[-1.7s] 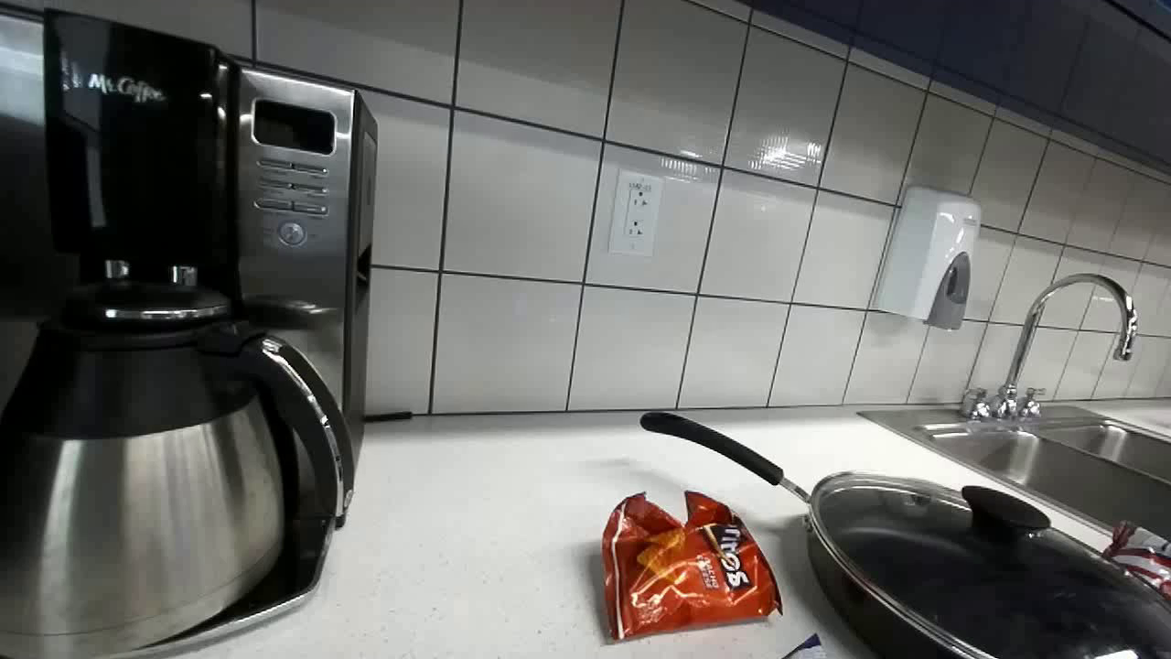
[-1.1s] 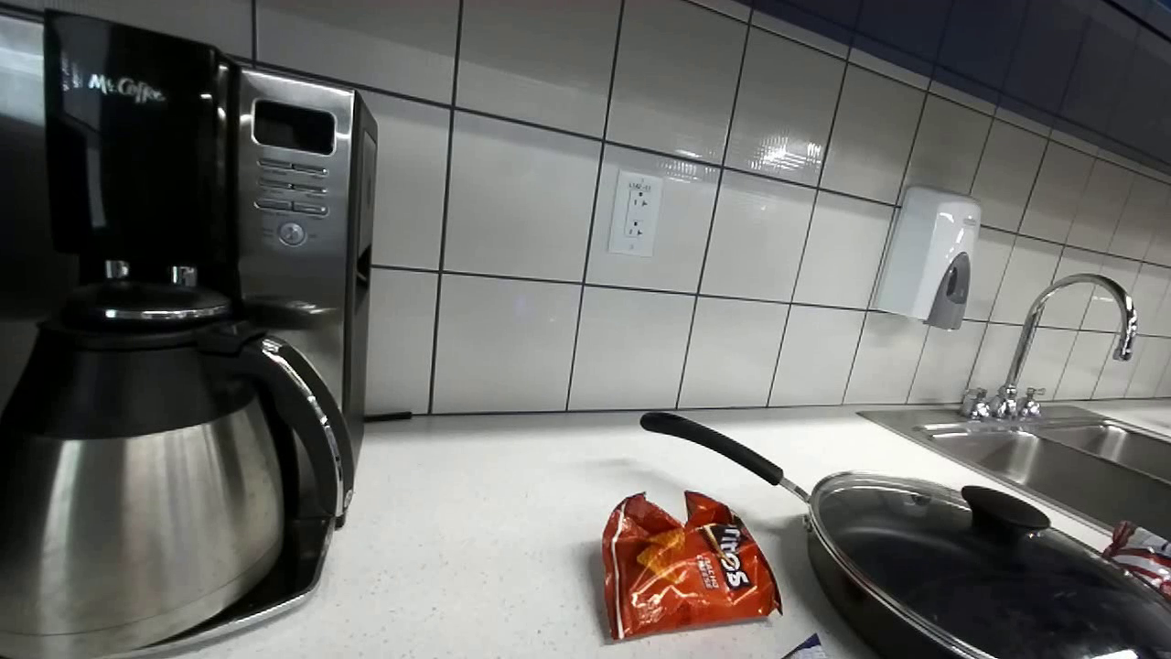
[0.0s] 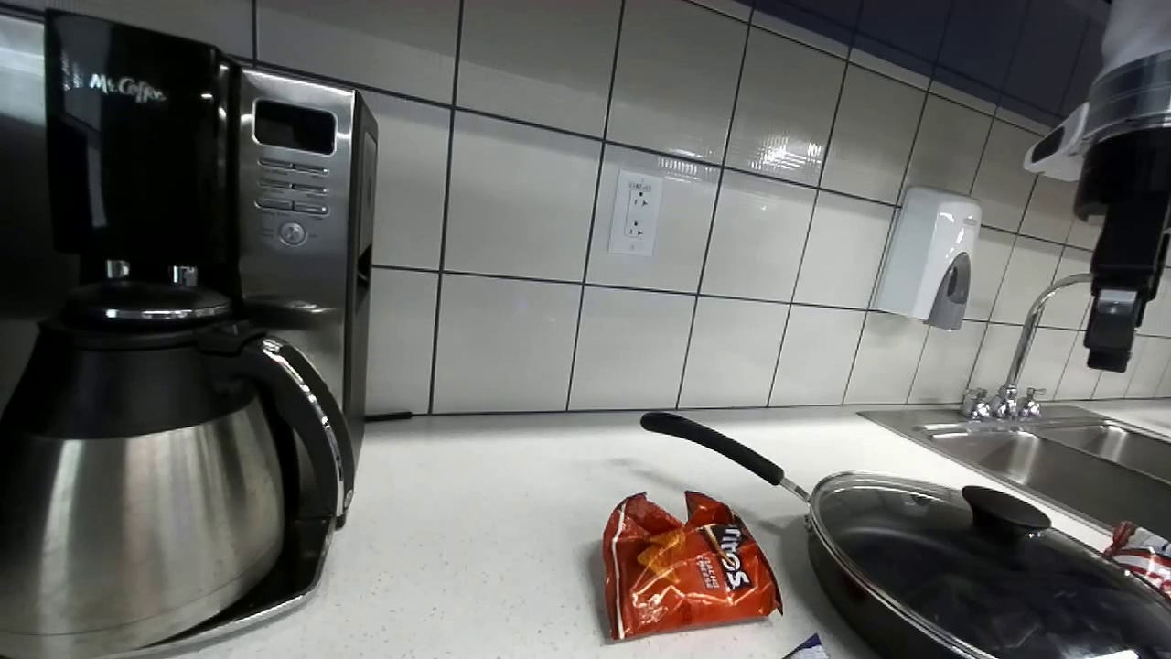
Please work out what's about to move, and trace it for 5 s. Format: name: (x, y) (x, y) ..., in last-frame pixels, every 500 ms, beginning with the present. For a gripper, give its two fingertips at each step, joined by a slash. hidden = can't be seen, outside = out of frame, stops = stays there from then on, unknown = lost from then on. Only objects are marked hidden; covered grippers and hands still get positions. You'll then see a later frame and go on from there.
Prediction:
gripper: (1102, 369)/(1111, 353) (1050, 387)/(1028, 377) (1055, 398)/(1029, 388) (1060, 407)/(1035, 398) (1080, 441)/(1058, 443) (1043, 458)/(1022, 472) (997, 473)/(966, 491) (994, 490)/(959, 513) (1012, 507)/(973, 532) (1022, 516)/(978, 542) (1021, 527)/(988, 545)

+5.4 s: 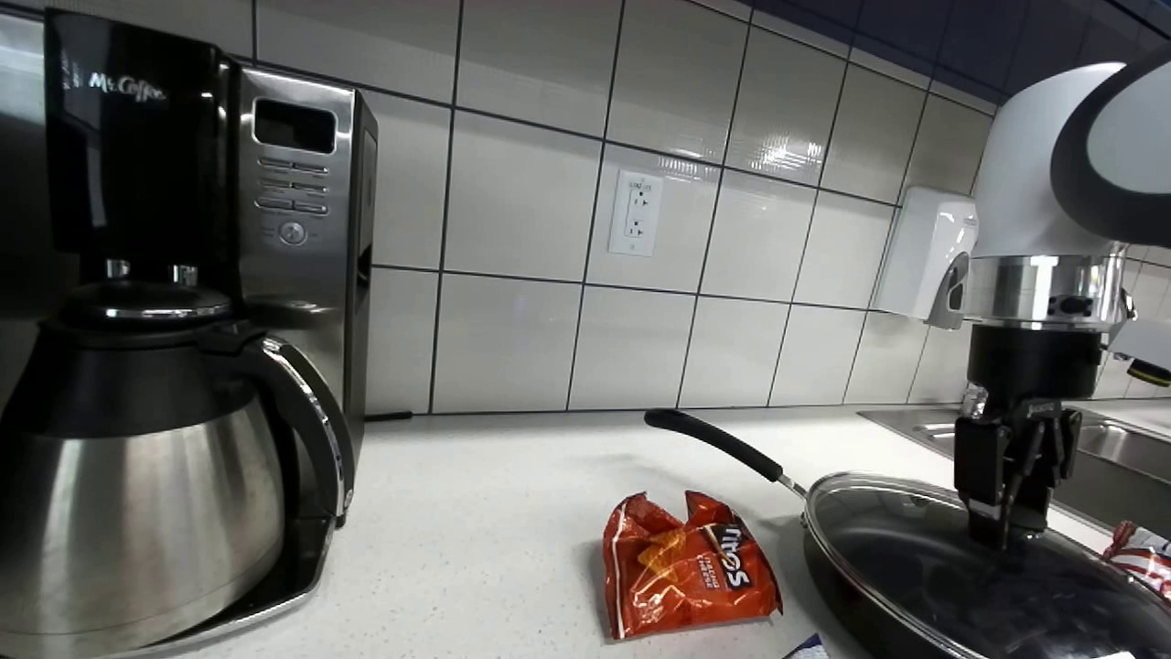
glass pan lid with black knob: (999, 564) (1000, 547) (1000, 531) (1005, 511) (1023, 475) (1032, 452) (1014, 436) (991, 439) (972, 451) (963, 460) (961, 466)
gripper: (1020, 529)/(990, 545) (1020, 527)/(989, 543) (1018, 502)/(985, 514) (1016, 469)/(979, 476) (1044, 436)/(1007, 439) (1052, 420)/(1014, 420) (1034, 407)/(997, 405) (1012, 413)/(976, 411) (992, 429)/(958, 427) (982, 441)/(949, 440) (981, 446)/(947, 444)

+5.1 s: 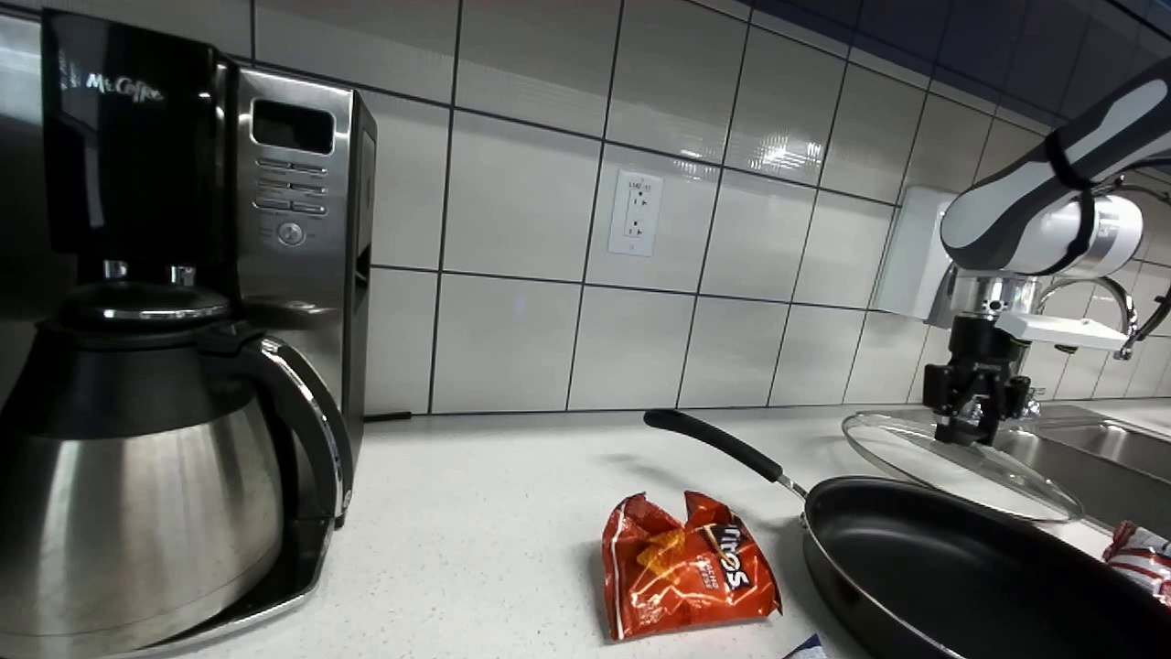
gripper: (981, 446)/(947, 445) (979, 452)/(945, 450) (981, 444)/(937, 442) (983, 415)/(934, 412) (1015, 404)/(972, 398) (1097, 437)/(1060, 428) outside/(1159, 499) outside outside outside outside

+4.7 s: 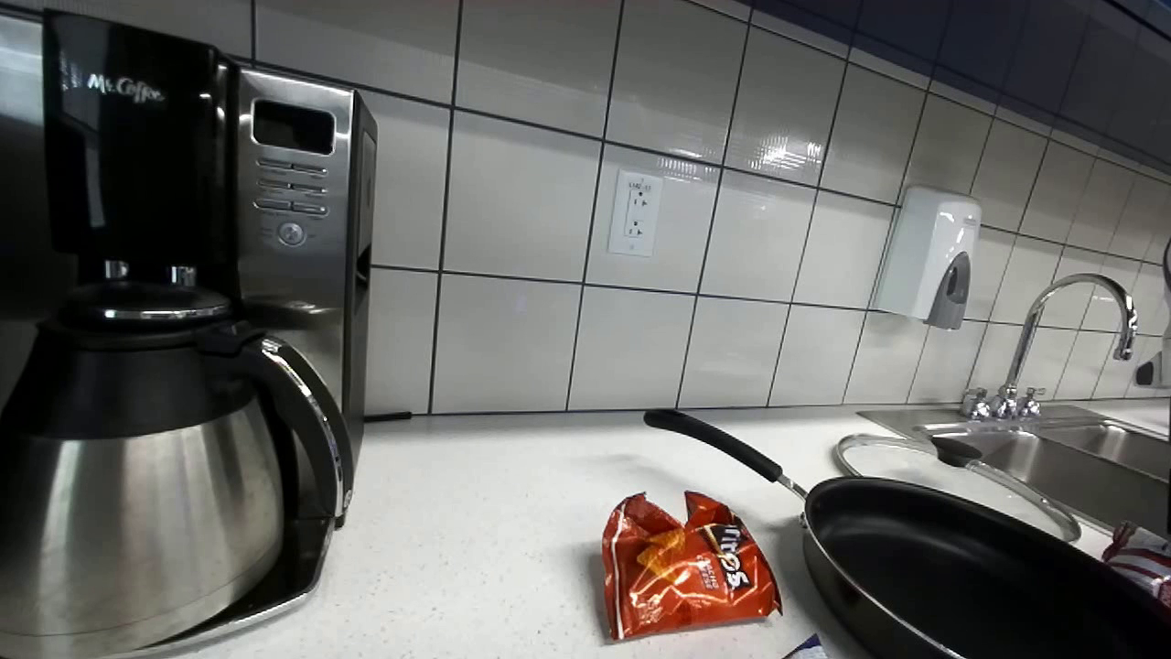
red and white snack bag: (1160, 569) (1159, 567) (1157, 565) (1142, 549) (1097, 503) (1030, 480) (1012, 508) (1012, 554) (1018, 583) stops
gripper: outside outside outside outside (1140, 485)/(1140, 485) (1062, 468)/(1062, 468) (1030, 485)/(1029, 485) (1037, 534)/(1037, 534) (1051, 591)/(1051, 592) (1048, 597)/(1047, 597) (1053, 589)/(1044, 603)

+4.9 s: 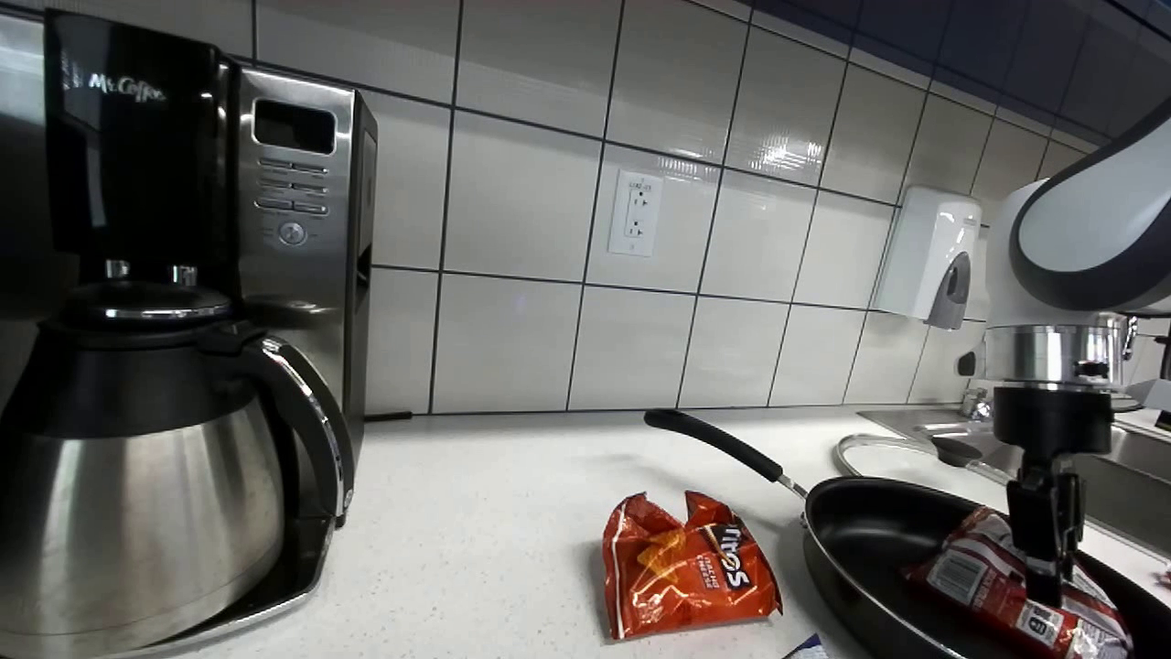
gripper: (1052, 593)/(1046, 603) (1047, 566)/(1032, 588) (1027, 548)/(1011, 570) (1006, 515)/(990, 535) (969, 491)/(955, 511) (933, 488)/(920, 513) (897, 488)/(876, 515) (825, 506)/(779, 539) (791, 560)/(732, 606) (782, 593)/(722, 657) (814, 647)/outside

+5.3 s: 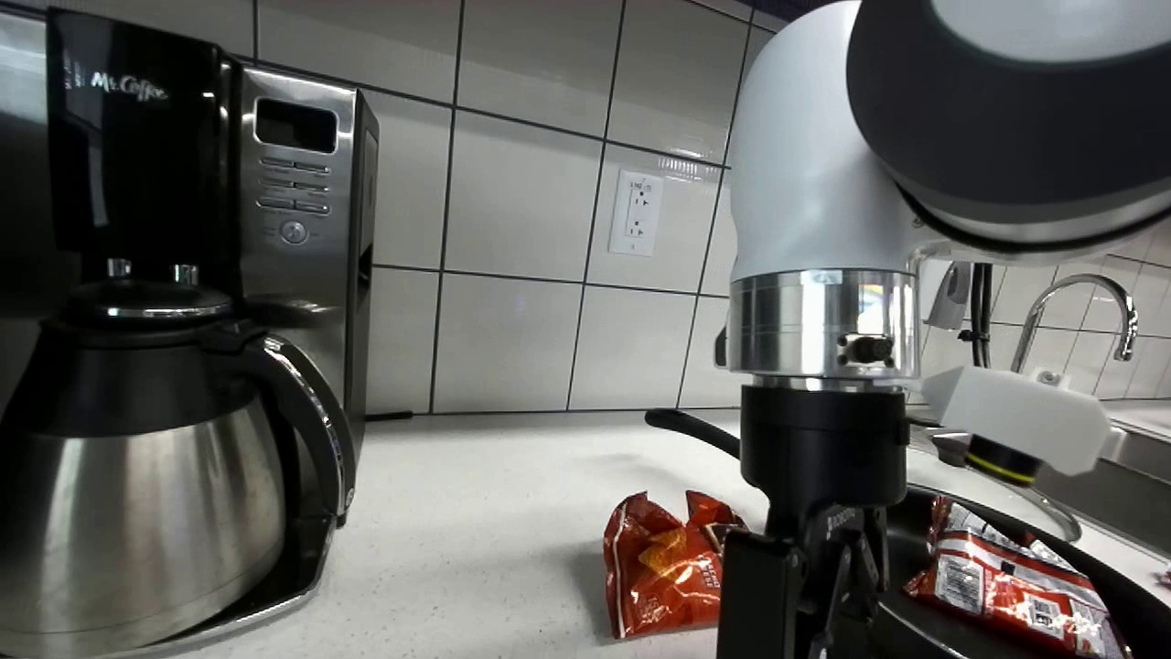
blue snack bag: hidden hidden hidden hidden hidden (796, 652) (827, 618) (870, 590) (965, 584) (1031, 590) (1058, 606)
gripper: outside outside outside outside outside outside (804, 626)/(804, 626) (874, 561)/(874, 561) (976, 553)/(976, 553) (1046, 577)/(1046, 578) (1079, 599)/(1079, 599)

